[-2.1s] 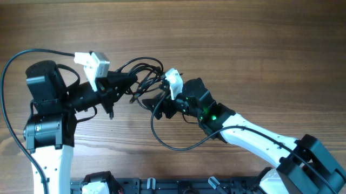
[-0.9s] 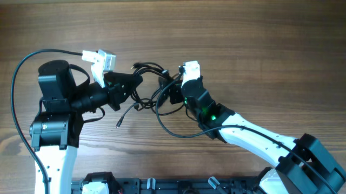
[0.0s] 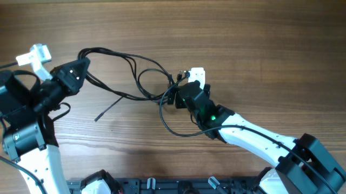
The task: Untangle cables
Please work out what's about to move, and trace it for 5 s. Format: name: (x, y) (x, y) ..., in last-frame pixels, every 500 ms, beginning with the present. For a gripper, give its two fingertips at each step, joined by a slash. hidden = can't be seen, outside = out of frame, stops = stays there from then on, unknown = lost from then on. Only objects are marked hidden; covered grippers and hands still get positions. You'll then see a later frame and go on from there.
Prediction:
thick black cable: (123, 77) (115, 77) (109, 81) (103, 84) (111, 85) (133, 82) stops
thin black cable: (132, 85) (125, 88) (116, 94) (106, 100) (114, 105) (139, 107) (141, 110) stops
thin black cable: (134, 79) (126, 81) (118, 87) (109, 92) (115, 94) (137, 91) stops
robot's left gripper: (87, 59)/(87, 59) (76, 60)/(76, 60) (62, 68)/(62, 68) (61, 74)/(61, 74) (114, 75)/(114, 75) (135, 79)/(144, 79) (111, 78)/(137, 73) (89, 89)/(113, 76) (89, 90)/(113, 77) stops
robot's right gripper: (169, 86)/(194, 85) (167, 88)/(191, 86) (165, 89)/(190, 87) (165, 90)/(188, 88) (165, 82)/(191, 75) (168, 84)/(194, 76) (162, 90)/(186, 83) (143, 93)/(162, 87) (138, 89)/(157, 84) stops

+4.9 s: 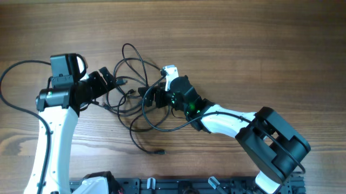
thick black cable: (132, 81) (132, 81) (132, 81) (142, 77) (155, 71) (168, 66) (169, 71) (161, 84) (167, 85) (179, 77) (176, 79)
thin black cable: (142, 110) (142, 110) (142, 110) (147, 108) (155, 105) (162, 102) (165, 105) (163, 109) (164, 113) (170, 110) (170, 110)
thin black cable: (136, 89) (136, 89) (136, 90) (141, 90) (148, 88) (154, 87) (157, 90) (155, 95) (154, 101) (161, 100) (160, 100)
robot's left gripper: (90, 91)/(113, 78) (93, 90)/(116, 76) (93, 89)/(116, 76) (93, 89)/(116, 76) (93, 89)/(115, 76) (103, 83)/(126, 75) (113, 80)/(133, 75) (115, 78)/(135, 74) (120, 88)/(139, 89) (138, 88)/(153, 105) (127, 81)/(148, 94)
robot's right gripper: (139, 90)/(158, 85) (137, 91)/(155, 86) (131, 93)/(148, 88) (132, 91)/(135, 90) (148, 85)/(148, 85) (168, 57)/(168, 57) (173, 63)/(173, 63) (159, 91)/(159, 91) (167, 85)/(167, 85) (183, 64)/(183, 64) (176, 70)/(176, 70)

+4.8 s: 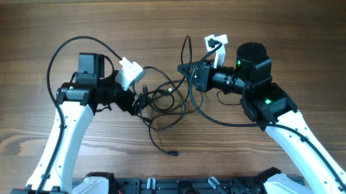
thick black cable: (177, 78) (175, 80) (176, 78) (181, 74) (181, 73) (175, 74) (170, 74) (169, 75) (170, 74) (156, 69) (145, 59)
thin black cable: (161, 100) (160, 101) (160, 101) (160, 101) (159, 103) (158, 108) (157, 112) stops
robot's left gripper: (135, 82)/(152, 100) (123, 78)/(146, 85) (130, 73)/(152, 74) (134, 69)/(151, 64) (145, 74)/(153, 54) (152, 78)/(154, 51) (153, 71)/(152, 57) (152, 61)/(152, 61) (153, 54)/(153, 54) (120, 31)/(120, 31) (95, 23)/(95, 22)
robot's right gripper: (179, 68)/(179, 68) (175, 72)/(175, 72) (176, 74)/(176, 74) (184, 49)/(184, 49) (184, 42)/(184, 42) (169, 46)/(169, 46) (156, 57)/(157, 57) (157, 60)/(157, 60) (156, 60)/(161, 60) (159, 61)/(179, 63) (156, 75)/(178, 71)

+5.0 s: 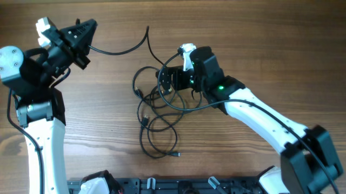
thick black cable: (145, 59) (144, 58) (143, 56) (140, 44) (140, 30) (142, 33) (143, 47) (146, 44) (183, 49) (218, 44) (240, 49)
thin black cable: (167, 111) (167, 111) (164, 110) (161, 109) stops
thin black cable: (157, 112) (157, 112) (154, 112) (150, 112) (146, 112) stops
robot's left gripper: (95, 23)/(95, 22) (92, 17)/(92, 17) (89, 14)/(89, 14) (89, 14)/(89, 14) (85, 23)/(84, 23) (78, 50)/(78, 50) (74, 54)/(74, 54) (69, 55)/(69, 55) (95, 45)/(95, 45) (143, 32)/(144, 32) (168, 39)/(168, 39)
robot's right gripper: (156, 75)/(178, 71) (159, 80)/(179, 76) (169, 81)/(170, 81) (169, 68)/(169, 68) (185, 61)/(186, 61) (192, 55)/(192, 55) (186, 83)/(186, 83) (205, 68)/(205, 68) (287, 46)/(287, 46) (313, 36)/(314, 37) (326, 50)/(326, 50)

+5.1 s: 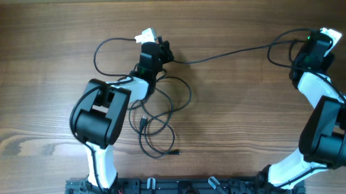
thick black cable: (244, 50) (237, 53) (230, 55) (231, 60) (236, 68) (232, 78) (231, 82) (242, 78) (259, 70) (288, 68) (290, 68)
robot's left gripper: (166, 43)/(167, 42) (148, 44)/(150, 42) (139, 45)/(139, 45) (155, 50)/(155, 50) (157, 56)/(157, 56) (157, 56)/(157, 56) (156, 56)/(158, 55) (155, 57)/(160, 53) stops
robot's right gripper: (322, 52)/(322, 52) (286, 45)/(289, 46) (267, 48)/(291, 53) (271, 66)/(296, 73) (300, 58)/(329, 70) (279, 49)/(307, 55) (264, 65)/(289, 68) (263, 58)/(288, 61) (296, 47)/(319, 55) (344, 62)/outside (333, 50)/outside

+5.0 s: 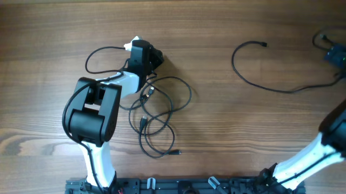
thick black cable: (290, 68) (290, 68) (290, 68) (290, 66) (289, 60) (290, 50) (291, 40) (290, 43) stops
robot's left gripper: (155, 58)/(161, 53) (155, 58)/(163, 52) (154, 59)/(165, 50) (152, 59)/(168, 46) stops
robot's right gripper: (333, 50)/outside (320, 61)/outside (292, 97)/(318, 99) (286, 106)/(311, 105) (287, 89)/(309, 87) (272, 68)/(295, 63) (271, 53)/(293, 53) (269, 58)/(292, 59) (279, 74)/(304, 76) (290, 87)/(316, 92) (288, 68)/(311, 71)

